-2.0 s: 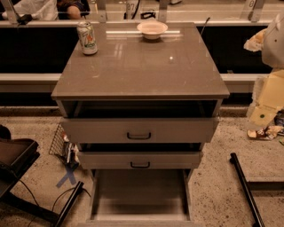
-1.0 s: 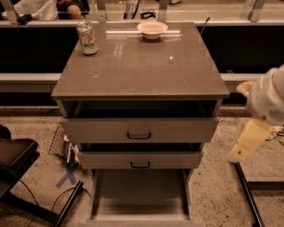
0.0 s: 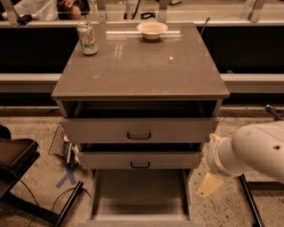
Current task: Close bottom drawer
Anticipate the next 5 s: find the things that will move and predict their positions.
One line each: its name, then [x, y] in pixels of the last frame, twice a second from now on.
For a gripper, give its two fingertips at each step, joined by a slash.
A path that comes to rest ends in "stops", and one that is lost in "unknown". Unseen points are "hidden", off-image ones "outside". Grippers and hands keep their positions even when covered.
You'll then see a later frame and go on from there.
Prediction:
robot gripper with yellow fingers: [200, 196]/[211, 135] [195, 199]/[208, 140] [193, 209]/[208, 151] [193, 223]/[209, 167] [201, 225]/[217, 186] [204, 225]/[220, 197] [203, 225]/[218, 199] [196, 225]/[211, 207] [186, 225]/[198, 217] [178, 225]/[189, 223] outside

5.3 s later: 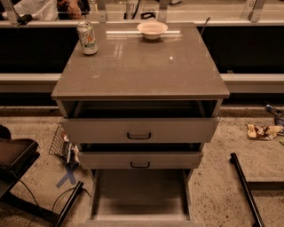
grey drawer with black handle: [140, 199] [140, 199] [140, 199] [140, 199] [140, 196] [140, 194] [140, 189] [140, 184] [140, 183] stops
robot gripper with yellow fingers: outside outside outside outside [161, 225]/[162, 223] [159, 225]/[160, 219] [158, 223]/[158, 213] [154, 212]/[153, 202] [152, 208]/[152, 198] [150, 205]/[150, 194] [149, 204]/[150, 193]

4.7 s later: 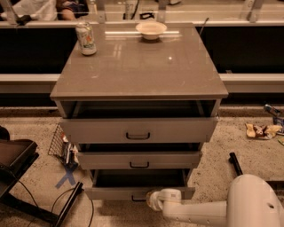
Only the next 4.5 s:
grey drawer with black handle: [140, 182] [141, 180] [141, 179] [141, 177] [141, 176] stops
robot gripper with yellow fingers: [149, 204]/[150, 193] [149, 202]/[150, 192] [150, 198]/[150, 188] [150, 195]/[151, 185] [150, 193]/[151, 183] [150, 190]/[151, 180] [150, 188]/[151, 178] [168, 188]/[172, 180] [185, 188]/[193, 182] [199, 191]/[204, 185]

